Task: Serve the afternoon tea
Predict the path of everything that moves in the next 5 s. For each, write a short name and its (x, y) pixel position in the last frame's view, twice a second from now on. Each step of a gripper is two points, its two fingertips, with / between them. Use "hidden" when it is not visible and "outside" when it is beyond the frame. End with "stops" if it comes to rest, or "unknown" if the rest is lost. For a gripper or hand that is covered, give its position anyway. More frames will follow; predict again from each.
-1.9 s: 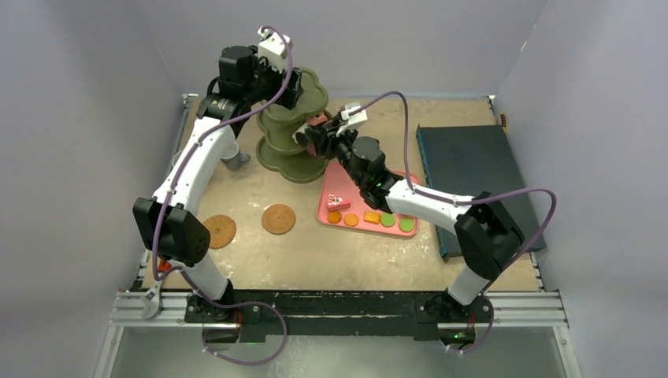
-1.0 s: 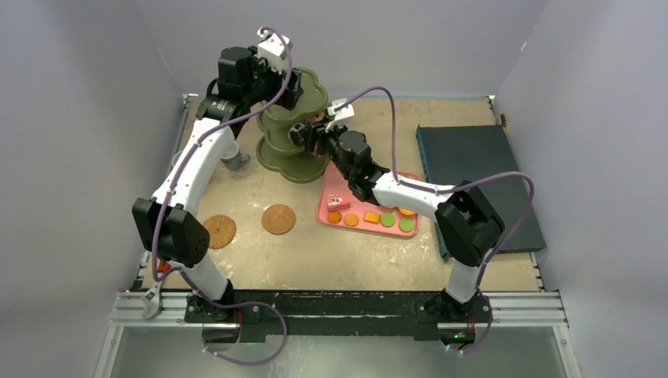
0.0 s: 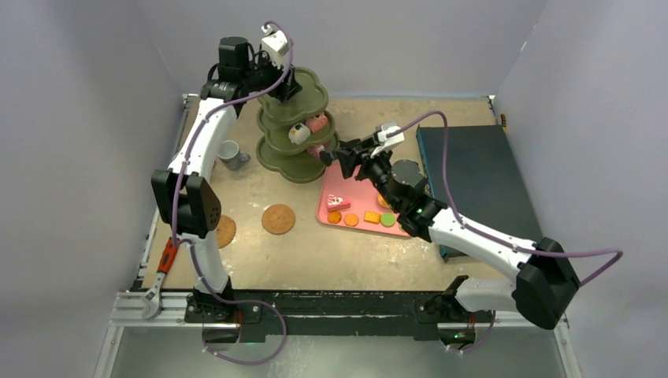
pink cake slice: (338, 203) (338, 203) (339, 204) (340, 202) (332, 185) (320, 166) (314, 160) stops
black-tipped serving tongs: (348, 150) (358, 178) (354, 192) (355, 191) (349, 179) (337, 163) (330, 156) (327, 155) (351, 157) (397, 165) (411, 172)
robot's left gripper: (288, 75)/(301, 87) (293, 77)/(299, 81) (291, 81)/(303, 87) (276, 73)/(302, 85) (264, 70)/(291, 81) (261, 69)/(289, 80) (259, 68)/(287, 79) (259, 68)/(288, 79) (261, 68)/(289, 80) (264, 73)/(291, 85) (265, 73)/(291, 85)
robot's right gripper: (338, 150)/(357, 143) (347, 180)/(365, 173) (343, 195)/(361, 187) (345, 196)/(355, 191) (330, 167)/(340, 163) (325, 160)/(334, 157) (318, 153)/(328, 150) (312, 155)/(329, 149) (331, 153)/(349, 149) (387, 163)/(406, 166) (417, 163)/(435, 168)

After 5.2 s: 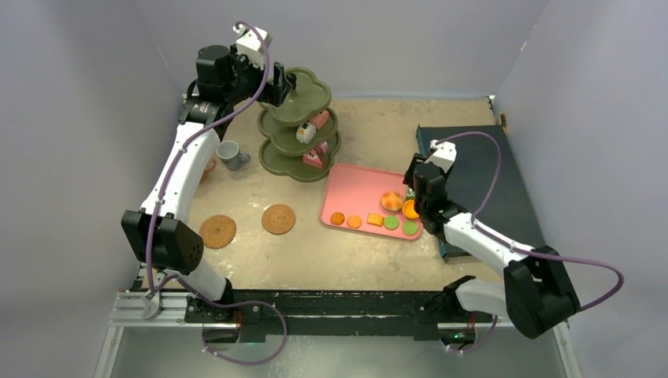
pink cake slice: (312, 159) (312, 159) (312, 159) (312, 158) (312, 157) (318, 153) (318, 152) (318, 151) stops
green roll cake: (412, 192) (410, 194) (393, 178) (376, 167) (367, 167) (363, 167) (355, 164) (347, 162) stops
black-tipped serving tongs: (416, 174) (415, 175) (403, 160) (390, 149) (381, 148) (378, 147) (370, 145) (362, 142) stops
robot's left gripper: (265, 73)/(291, 85) (265, 73)/(291, 85) (276, 72)/(298, 86) (288, 79)/(300, 89) (292, 80)/(297, 83) (287, 81)/(294, 82) (278, 83)/(291, 83) (264, 63)/(289, 77) (291, 86)/(298, 93) (288, 81)/(292, 84) (291, 87)/(296, 89)
robot's right gripper: (414, 167)/(431, 171) (412, 171)/(424, 174) (397, 149)/(409, 151) (374, 147)/(386, 148) (370, 146)/(382, 146) (366, 145)/(378, 145) (361, 143)/(372, 142) (348, 141)/(360, 140) stops

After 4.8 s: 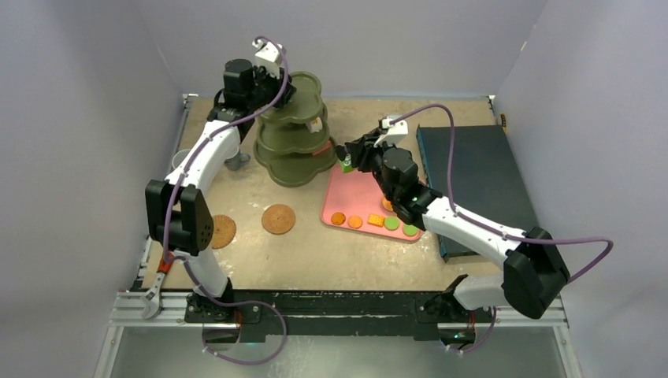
green roll cake: (348, 164) (340, 159) (319, 152) (311, 147) (305, 145) (305, 145) (307, 145) (306, 144) (306, 140) stops
black-tipped serving tongs: (362, 143) (355, 139) (335, 132) (328, 128) (323, 127) (321, 125) (326, 123) (336, 138) (335, 145) (337, 146) (370, 166)
robot's left gripper: (289, 85)/(295, 88) (279, 84)/(299, 90) (256, 63)/(288, 73) (249, 71)/(281, 81) (250, 76)/(281, 87) stops
robot's right gripper: (352, 143)/(363, 142) (345, 139)/(357, 138) (322, 132)/(333, 129) (315, 129)/(326, 126) (309, 130)/(321, 127) (306, 129)/(323, 125) (314, 130)/(331, 126) (323, 145)/(335, 142) (317, 151)/(327, 147) (316, 144)/(326, 140) (352, 160)/(363, 158)

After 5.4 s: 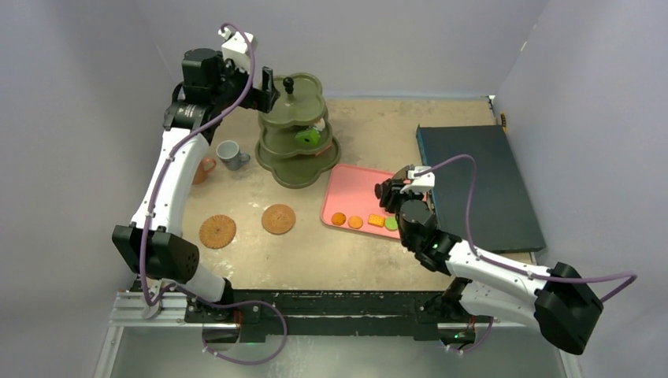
round golden bun: (392, 202) (385, 197) (377, 192) (351, 177) (323, 166) (312, 163) (309, 162) (307, 162) stops
black-tipped serving tongs: (396, 181) (393, 180) (388, 178) (366, 167) (339, 157) (328, 157) (325, 159) (323, 161) stops
robot's right gripper: (384, 182)/(398, 182) (390, 188)/(410, 191) (389, 189)/(403, 190) (354, 161)/(367, 160) (328, 155)/(339, 154) (316, 153)/(328, 153) (311, 152)/(324, 152) (314, 159)/(330, 159) (308, 160)/(325, 159) stops

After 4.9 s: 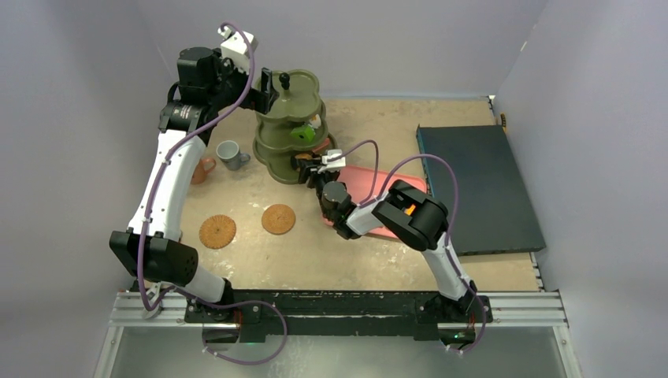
black-tipped serving tongs: (315, 163) (344, 165) (376, 180) (407, 197) (413, 202) (419, 198) (423, 195) (427, 194) stops
robot's left gripper: (247, 79)/(278, 93) (248, 81)/(278, 95) (249, 81)/(279, 95) (249, 80)/(279, 95) (250, 81)/(280, 96) (251, 81)/(280, 96) (274, 95)/(299, 114) (345, 161)/(352, 187) (362, 156)/(366, 181) (365, 162)/(367, 178) (354, 173)/(354, 175)
robot's right gripper: (301, 159)/(320, 157) (327, 155)/(349, 154) (375, 178)/(397, 182) (400, 193)/(421, 201) (404, 196)/(418, 202) (408, 196)/(416, 199) (416, 192)/(424, 195) (418, 190)/(426, 194) (423, 187)/(432, 191) stops

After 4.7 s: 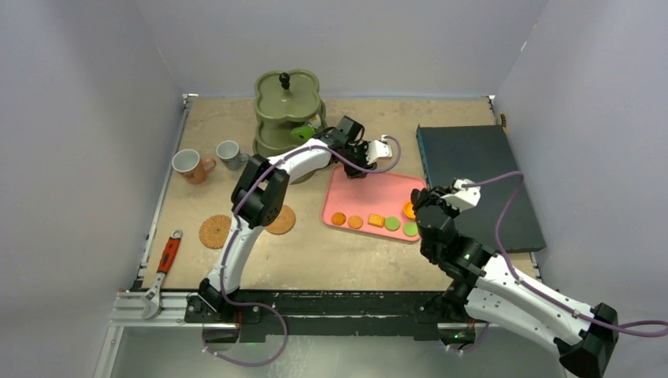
pink tray: (374, 203) (366, 205) (357, 203) (361, 203) (361, 203) (361, 203) (362, 197) (362, 188) stops
orange egg tart: (413, 210) (405, 197) (388, 176) (387, 170) (387, 170) (387, 170) (379, 162) (368, 151) (366, 149) (366, 149) hidden
dark orange round cookie: (338, 218) (341, 233) (354, 237) (367, 237) (367, 237) (367, 237) (374, 229) (384, 217) stops
light orange round cookie: (355, 221) (358, 230) (366, 226) (377, 224) (377, 223) (377, 223) (380, 214) (384, 201) (384, 199) (384, 199) hidden
yellow rectangular biscuit: (376, 220) (376, 220) (375, 210) (382, 206) (382, 206) (382, 206) (382, 197) (383, 184) hidden hidden hidden
green round cookie: (391, 223) (391, 218) (386, 201) (391, 194) (391, 194) (391, 194) (388, 185) (383, 171) hidden hidden hidden
green round cookie: (410, 229) (410, 216) (400, 190) (403, 182) (403, 182) (403, 182) (395, 171) (383, 155) hidden hidden hidden
black-tipped serving tongs: (434, 194) (430, 191) (425, 188) (421, 182) (418, 180) (421, 179) (412, 169) (399, 154) (384, 145) (377, 143) (371, 142)
robot's left gripper: (364, 168)/(365, 177) (340, 177)/(340, 178) (320, 189)/(321, 189) (317, 199)/(331, 210) (321, 202)/(313, 229) (327, 217)/(320, 229) (327, 219)/(327, 220) (340, 217)/(340, 232) (316, 128)/(331, 152) (265, 93)/(291, 111) (219, 76)/(250, 85)
robot's right gripper: (426, 189)/(434, 193) (422, 186)/(431, 190) (417, 182)/(426, 186) (413, 176)/(422, 180) (409, 175)/(418, 179) (413, 173)/(422, 177) (411, 169)/(421, 173) (394, 150)/(404, 153) (375, 137)/(386, 139) (369, 136)/(384, 138) (361, 136)/(379, 137)

